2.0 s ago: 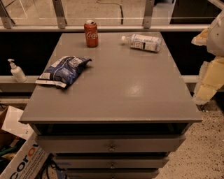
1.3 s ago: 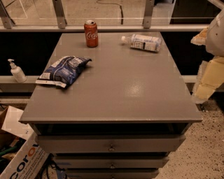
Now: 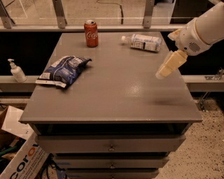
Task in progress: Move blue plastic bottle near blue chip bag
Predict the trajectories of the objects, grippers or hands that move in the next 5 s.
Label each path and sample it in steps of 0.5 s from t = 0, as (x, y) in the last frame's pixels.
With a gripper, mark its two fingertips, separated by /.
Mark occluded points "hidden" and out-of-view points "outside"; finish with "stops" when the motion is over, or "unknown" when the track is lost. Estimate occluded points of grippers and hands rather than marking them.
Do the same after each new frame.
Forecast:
robot gripper with yellow fingers: (159, 76)/(169, 36) (156, 76)/(167, 36) (151, 74)/(162, 36) (147, 68)/(159, 37) (143, 61)/(156, 38) (141, 55)/(154, 38) (141, 48)/(153, 36) (140, 49)/(151, 38) (141, 50)/(150, 39) (142, 51)/(149, 41) (143, 51)/(149, 41)

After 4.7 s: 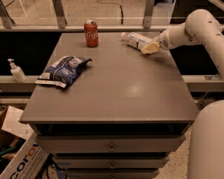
clear plastic bottle with blue-white label: (139, 42) (139, 42) (138, 43) (131, 47) (122, 55) (116, 63) (111, 68) (107, 69) stops
blue chip bag: (63, 71) (63, 71) (63, 71) (63, 71) (63, 71) (62, 72) (60, 73) (58, 73) stops
robot gripper with yellow fingers: (143, 51)/(149, 41) (144, 51)/(149, 41) (144, 51)/(150, 42) (140, 56)/(146, 46) (134, 63)/(139, 51) (128, 72)/(134, 58) (123, 77)/(129, 62) (120, 79)/(126, 63) (120, 80)/(125, 64) (119, 81)/(124, 63) (119, 85)/(123, 60)

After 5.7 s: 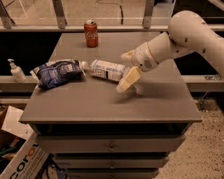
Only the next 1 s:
robot gripper with yellow fingers: (120, 89)/(122, 57) (136, 81)/(140, 47) (153, 75)/(159, 41)

